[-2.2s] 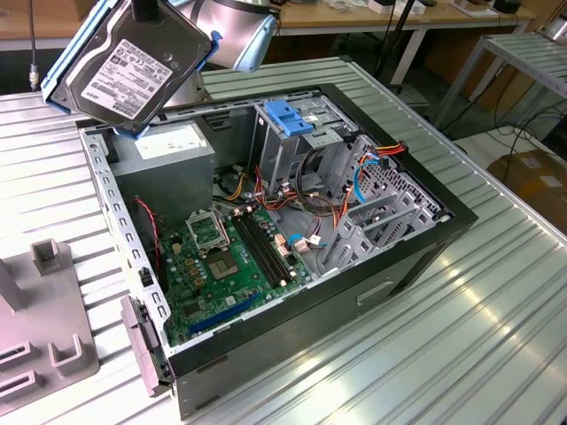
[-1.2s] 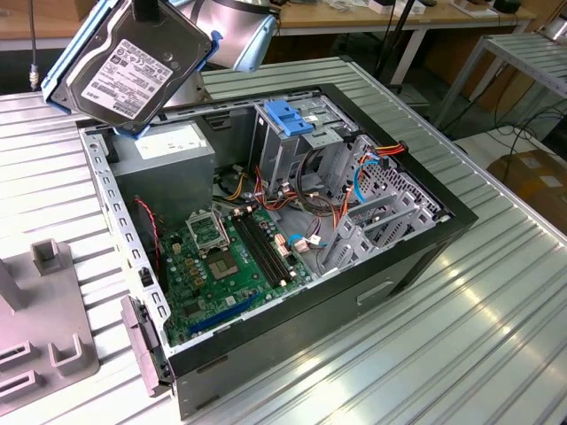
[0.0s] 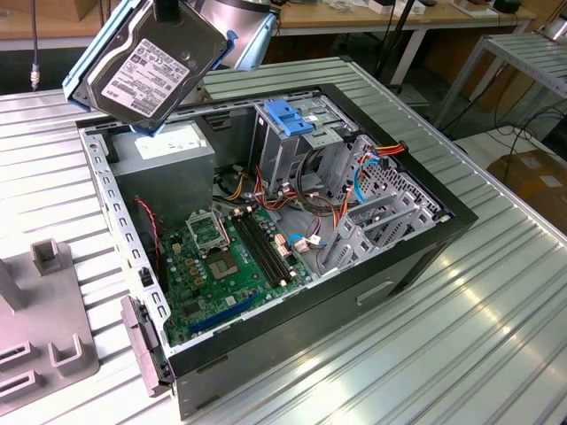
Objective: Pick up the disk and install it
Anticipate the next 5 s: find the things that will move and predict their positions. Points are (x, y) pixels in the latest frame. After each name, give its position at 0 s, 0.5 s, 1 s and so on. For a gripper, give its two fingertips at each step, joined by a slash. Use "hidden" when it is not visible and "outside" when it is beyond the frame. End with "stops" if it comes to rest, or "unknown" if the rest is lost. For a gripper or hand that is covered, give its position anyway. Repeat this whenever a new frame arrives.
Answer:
hard disk in blue caddy: (149, 58) (159, 57) (163, 57) (168, 58) (184, 60) (200, 63) (210, 66) (220, 73) (230, 83) (237, 92) (249, 99)
gripper: (160, 7)/(169, 21) (169, 8)/(178, 21) (170, 8)/(179, 21) (178, 9)/(188, 23) (192, 12)/(202, 26) (210, 13)/(221, 27) (224, 16)/(235, 30) (233, 23)/(244, 37) (245, 35)/(257, 49) (254, 44)/(267, 59) (267, 54)/(280, 69)

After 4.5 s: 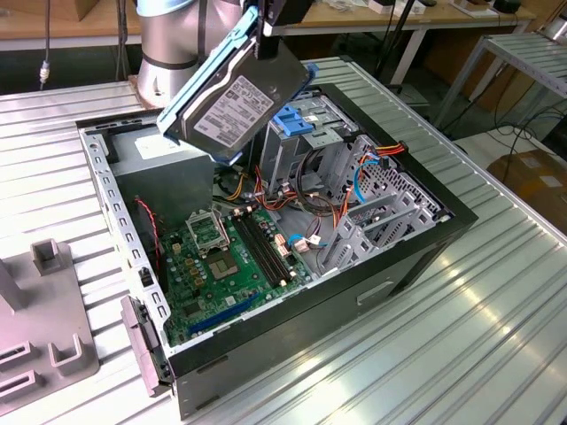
hard disk in blue caddy: (237, 92) (249, 99) (263, 104) (279, 106) (295, 108) (310, 113) (322, 120) (335, 117) (346, 116) (355, 119) (363, 121)
gripper: (254, 44)/(267, 59) (267, 54)/(280, 69) (279, 53)/(293, 68) (300, 50)/(314, 65) (309, 55)/(323, 70) (324, 67)/(340, 83) (335, 72)/(351, 88) (344, 71)/(360, 87) (356, 66)/(372, 81) (364, 66)/(381, 81) (373, 72)/(391, 88)

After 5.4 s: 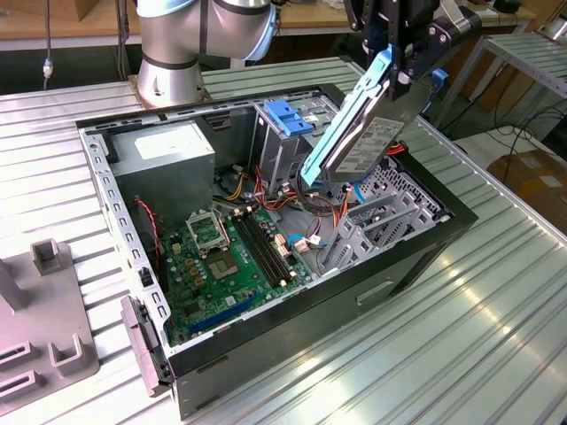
hard disk in blue caddy: (370, 123) (380, 128) (389, 132) (396, 136) (410, 134) (416, 137) (419, 142) (419, 145) (419, 148) (419, 151) (417, 154)
gripper: (382, 76)/(400, 92) (395, 74)/(414, 90) (401, 83)/(420, 99) (407, 91)/(426, 107) (423, 86)/(442, 102) (427, 86)/(446, 102) (432, 95)/(451, 111) (437, 95)/(456, 111) (435, 100)/(454, 115) (432, 106)/(451, 121) (432, 105)/(450, 121)

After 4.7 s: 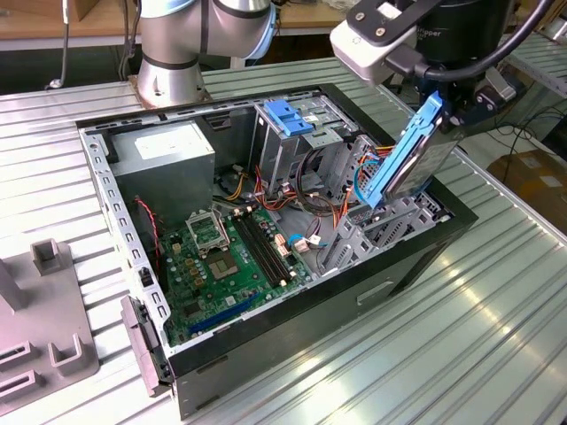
hard disk in blue caddy: (419, 152) (415, 156) (411, 159) (407, 162) (406, 164) (405, 166) (405, 167) (403, 169) (401, 171) stops
gripper: (433, 105)/(452, 121) (429, 107)/(447, 123) (423, 111)/(441, 127) (418, 115)/(437, 131) (417, 117)/(435, 133) (416, 119)/(434, 135) (414, 123)/(431, 139) (411, 129)/(428, 145) stops

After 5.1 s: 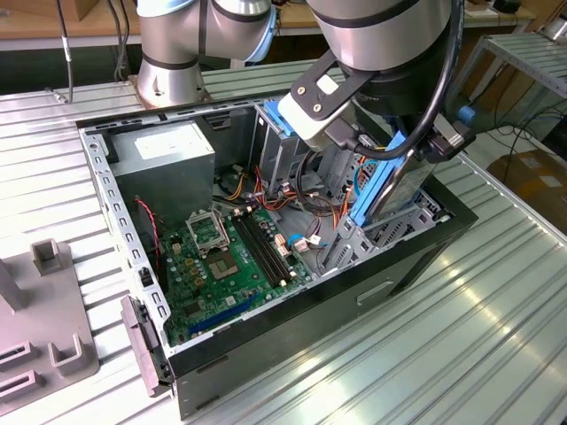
hard disk in blue caddy: (399, 174) (384, 200) (369, 227) (366, 233) stops
gripper: (409, 131)/(427, 147) (407, 129)/(429, 149) (405, 137)/(421, 152) (405, 151)/(406, 152) (403, 158)/(403, 158) (399, 163)/(399, 163) (394, 168)/(394, 168) (396, 169)/(397, 169) (399, 168)/(399, 169) (403, 167)/(403, 167) (408, 165)/(408, 166)

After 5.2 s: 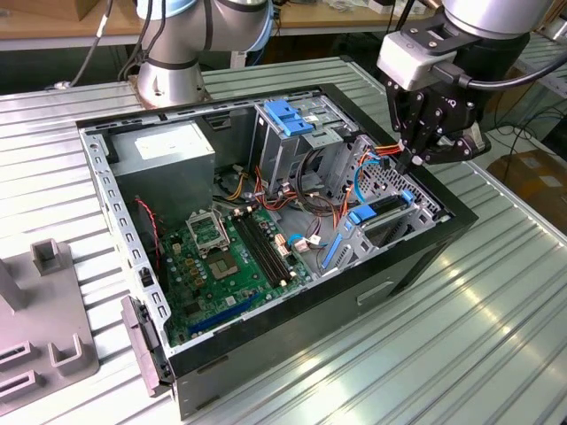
gripper: (408, 165)/(408, 166) (408, 165)/(408, 166) (408, 166)/(408, 166) (401, 171)/(401, 171) (400, 174)/(400, 174) (402, 174)/(402, 174) (402, 173)/(402, 174) (402, 173)/(402, 174) (409, 170)/(410, 171) (424, 164)/(425, 164) (426, 163)/(426, 163)

